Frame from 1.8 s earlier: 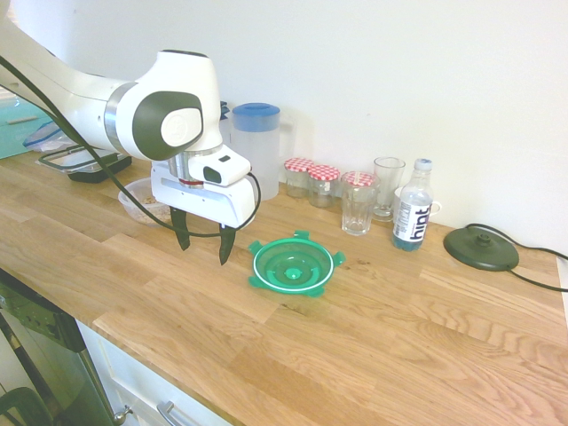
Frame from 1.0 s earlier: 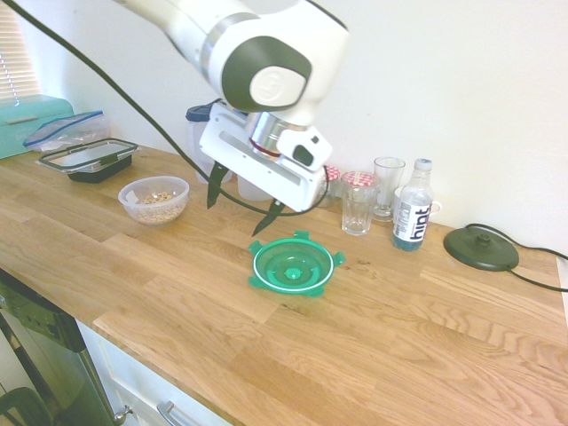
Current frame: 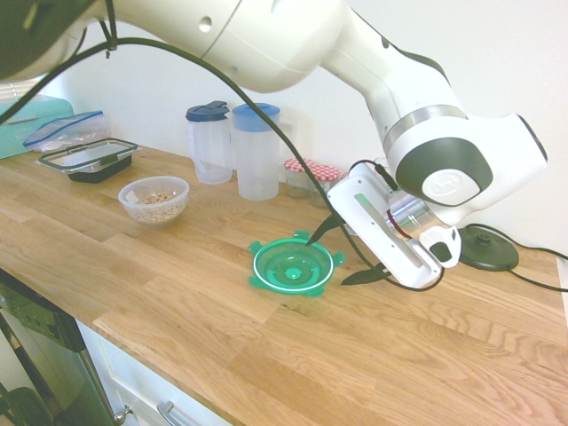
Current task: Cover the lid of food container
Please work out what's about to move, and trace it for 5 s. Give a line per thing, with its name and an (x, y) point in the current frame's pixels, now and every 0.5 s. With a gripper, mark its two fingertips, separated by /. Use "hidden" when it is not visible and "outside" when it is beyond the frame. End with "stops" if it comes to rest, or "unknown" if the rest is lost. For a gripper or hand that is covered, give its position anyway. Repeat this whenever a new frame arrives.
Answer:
green plastic lid: (294, 265) (294, 265) (294, 265) (292, 265) (291, 265) (293, 258) (301, 238) (309, 218) (286, 177) (240, 131) (208, 139)
gripper: (340, 279)/(311, 245) (340, 280)/(313, 248) (323, 279)/(298, 249) (320, 278)/(294, 248) (323, 288)/(304, 265) (310, 281)/(302, 272) (307, 279)/(307, 279) (333, 244)/(333, 244) (321, 157)/(321, 157) (259, 105)/(259, 105) (203, 105)/(203, 105)

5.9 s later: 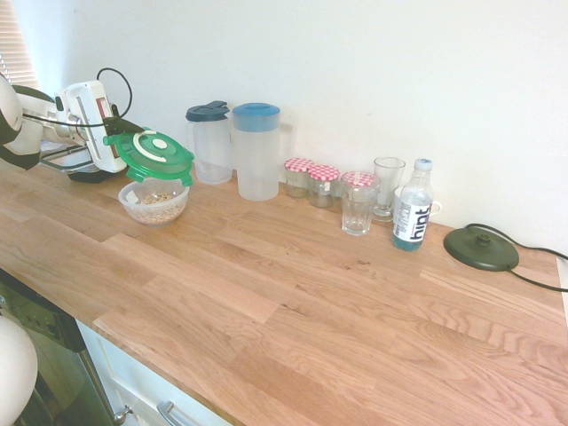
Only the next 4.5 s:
green plastic lid: (154, 154) (148, 167) (147, 174) (147, 179) (147, 184) (146, 185) (145, 187) stops
gripper: (146, 126)/(146, 126) (139, 138)/(139, 138) (140, 150)/(140, 150) (142, 152)/(142, 152) (138, 158)/(138, 158) (123, 162)/(126, 172) (108, 150)/(111, 175) (97, 138)/(96, 173) (124, 145)/(112, 174) (209, 143)/(181, 161)

